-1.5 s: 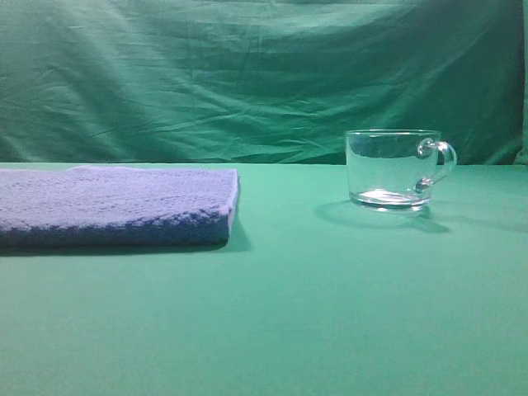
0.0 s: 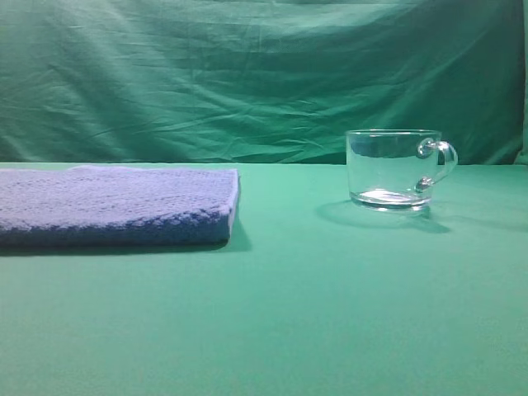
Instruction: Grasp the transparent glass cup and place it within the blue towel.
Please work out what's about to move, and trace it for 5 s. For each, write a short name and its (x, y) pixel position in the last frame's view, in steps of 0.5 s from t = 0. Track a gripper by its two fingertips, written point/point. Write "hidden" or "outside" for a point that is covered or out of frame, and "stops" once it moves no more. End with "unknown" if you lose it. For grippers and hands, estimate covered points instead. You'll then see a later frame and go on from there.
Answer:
transparent glass cup: (396, 168) (396, 168) (396, 168) (396, 168) (396, 168) (379, 153) (291, 104) (168, 134) (74, 156) stops
black robot gripper: outside outside outside (490, 83)/(526, 83) (420, 139)/(488, 137) (410, 163)/(429, 160) (317, 107)/(336, 105) (188, 142)/(215, 138) (76, 164)/(137, 157) outside outside

